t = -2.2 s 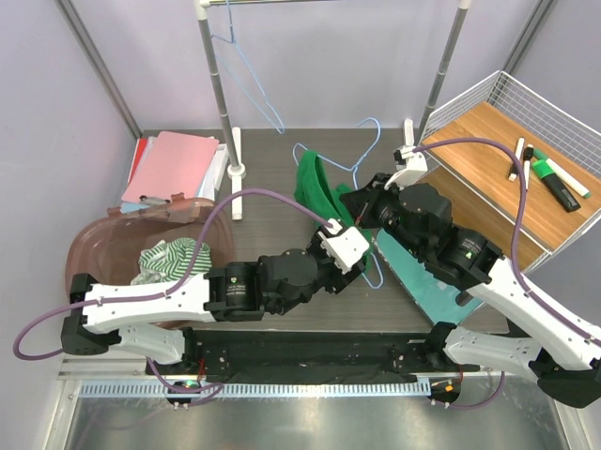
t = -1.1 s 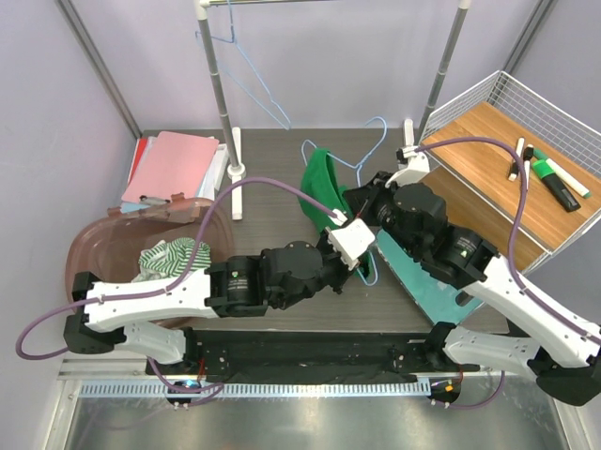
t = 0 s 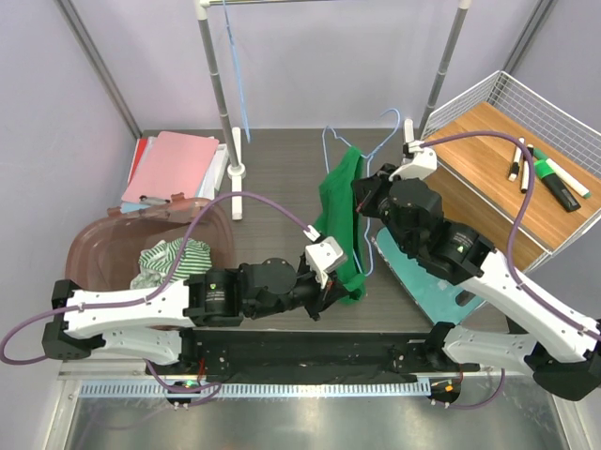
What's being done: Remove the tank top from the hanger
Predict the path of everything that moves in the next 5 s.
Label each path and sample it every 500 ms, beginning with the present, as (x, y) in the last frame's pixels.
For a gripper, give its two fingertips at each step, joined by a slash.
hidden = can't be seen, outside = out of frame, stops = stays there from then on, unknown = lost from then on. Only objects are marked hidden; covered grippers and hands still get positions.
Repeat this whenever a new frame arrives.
green tank top: (342, 225) (342, 230) (334, 244) (327, 248) (325, 249) (325, 250) (325, 251) (325, 251) (305, 237) (217, 180) (160, 156)
light blue wire hanger: (359, 189) (368, 207) (365, 236) (362, 255) (362, 256) (363, 258) (366, 262) (371, 268) (390, 279) (396, 281) (388, 276)
robot's left gripper: (348, 290)/(348, 290) (327, 277)/(335, 284) (302, 245)/(328, 270) (267, 215)/(302, 232) (279, 204)/(307, 218) (290, 205)/(311, 216) (298, 208)/(314, 216) (307, 207)/(307, 208) (273, 179)/(274, 179) (183, 71)/(184, 71) (76, 25)/(78, 25)
robot's right gripper: (359, 182)/(359, 182) (374, 199)/(374, 199) (369, 237)/(369, 237) (368, 252)/(369, 251) (366, 252)/(366, 252) (369, 256)/(369, 256) (370, 261)/(370, 260) (372, 266)/(372, 266) (404, 287)/(404, 286) (408, 285)/(408, 285) (392, 276)/(393, 276)

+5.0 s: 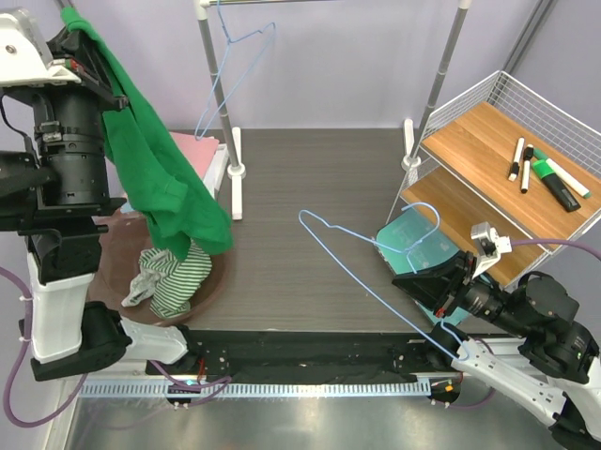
green tank top: (158, 152) (176, 195) (186, 230) (184, 242) (173, 254) (172, 263) (170, 269) stops
light blue wire hanger: (388, 276) (385, 276) (383, 281) (383, 291) (378, 289) (374, 287) (372, 283) (365, 267) (360, 254) (359, 245) (361, 240)
robot's left gripper: (77, 21)/(79, 21) (105, 91)/(107, 91) (129, 137)/(130, 137) (114, 211)/(115, 210) (61, 238)/(61, 238) (107, 250)/(121, 238) (129, 245)/(154, 218) (192, 203)/(208, 196) (269, 222)/(287, 227) (338, 273)/(369, 305) (356, 274)/(396, 304)
robot's right gripper: (393, 276)/(393, 276) (391, 277)/(391, 277) (390, 285)/(391, 284) (391, 296)/(392, 295) (380, 294)/(380, 294) (377, 291)/(377, 291) (374, 285)/(374, 285) (363, 268)/(363, 268) (358, 250)/(358, 250) (359, 240)/(360, 240) (359, 232)/(359, 232)

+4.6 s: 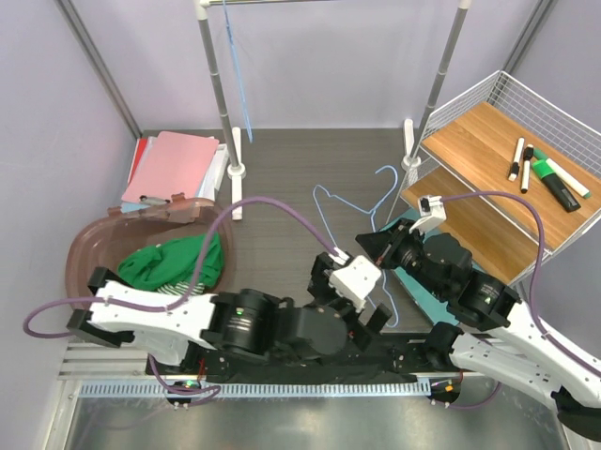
light blue wire hanger: (360, 243) (361, 240) (365, 237) (365, 236) (369, 233) (373, 234) (345, 233) (309, 225) (301, 200) (308, 139) (285, 65)
robot's left gripper: (347, 274)/(384, 308) (362, 275)/(401, 305) (366, 285)/(389, 303) (368, 287)/(379, 295) (366, 288)/(367, 289) (364, 287)/(365, 287) (313, 271)/(314, 272) (288, 259)/(289, 260) (279, 229)/(280, 229) (290, 171)/(291, 172) (272, 104)/(274, 104)
robot's right gripper: (359, 237)/(360, 237) (357, 232)/(358, 232) (361, 228)/(361, 229) (361, 228)/(361, 228) (364, 227)/(364, 227) (364, 230)/(368, 232) (355, 232)/(369, 238) (365, 243)/(381, 245) (367, 244)/(382, 246) (370, 249)/(386, 251) (376, 253)/(391, 256)

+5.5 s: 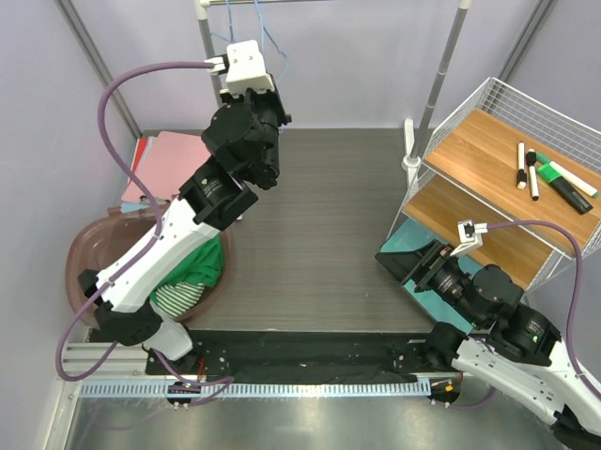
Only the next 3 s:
light blue wire hanger: (269, 49) (279, 58) (279, 63) (274, 65) (278, 71) stops
light blue wire hanger: (245, 67) (245, 67) (244, 68) (242, 69) (239, 71) stops
robot's left gripper: (263, 78)/(264, 78) (274, 92)/(275, 92) (263, 106)/(264, 106) (262, 142)/(294, 140) (278, 212)/(302, 219) (268, 274)/(285, 279) (267, 292)/(279, 296)
robot's right gripper: (377, 253)/(392, 256) (377, 253)/(391, 256) (377, 254)/(391, 256) (376, 256)/(390, 259) (348, 266)/(363, 262) (321, 281)/(334, 276) (324, 285)/(335, 282)

